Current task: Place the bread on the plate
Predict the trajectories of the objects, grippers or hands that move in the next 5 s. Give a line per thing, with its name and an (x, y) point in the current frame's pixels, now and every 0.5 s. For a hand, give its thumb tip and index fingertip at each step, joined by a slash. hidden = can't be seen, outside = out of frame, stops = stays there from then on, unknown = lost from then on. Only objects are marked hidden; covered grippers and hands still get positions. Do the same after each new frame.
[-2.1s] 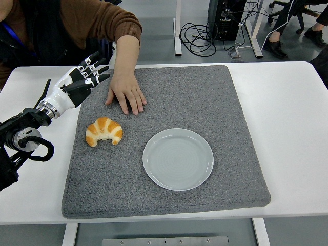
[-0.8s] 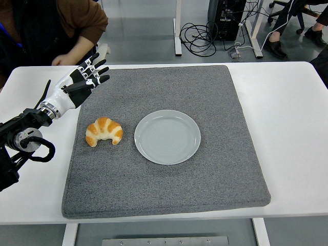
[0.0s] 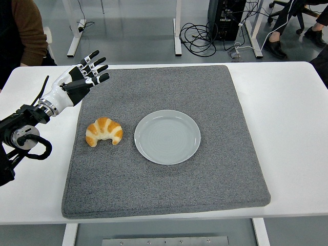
croissant: (104, 131) (104, 131) (104, 131) (104, 131) (104, 131) (104, 131) (104, 131) (104, 131) (104, 130) (104, 127) (102, 120)
left robot hand: (109, 75)/(98, 51) (107, 78)/(100, 43) (115, 85)/(119, 42) (98, 116)/(122, 70) (100, 136)/(118, 92) (107, 141)/(123, 98) (106, 143)/(121, 101) (110, 142)/(122, 105) (112, 139)/(124, 114) (112, 134)/(121, 121) (110, 126)/(119, 114)

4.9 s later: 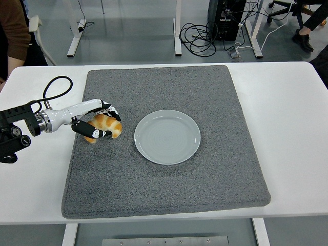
croissant: (103, 127) (98, 100) (101, 71) (146, 67) (178, 91) (176, 119) (178, 133) (167, 134) (163, 130) (162, 130) (161, 129)
left robot hand: (111, 133)/(120, 120) (107, 107)/(116, 94) (111, 78)/(121, 64) (155, 76)/(166, 63) (186, 100)/(198, 89) (184, 127)/(195, 116) (184, 140)/(197, 132) (173, 142)/(185, 132) (170, 138)/(181, 127) (169, 137)/(181, 123) (168, 136)/(182, 119)

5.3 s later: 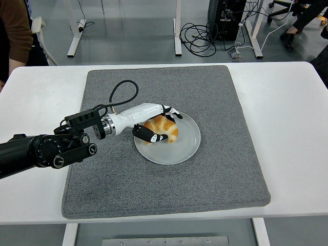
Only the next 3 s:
left robot hand: (168, 136)/(182, 118) (167, 136)/(182, 109) (168, 107)/(177, 73) (156, 64)/(152, 18) (132, 56)/(127, 16) (107, 54)/(99, 22) (113, 67)/(103, 42)

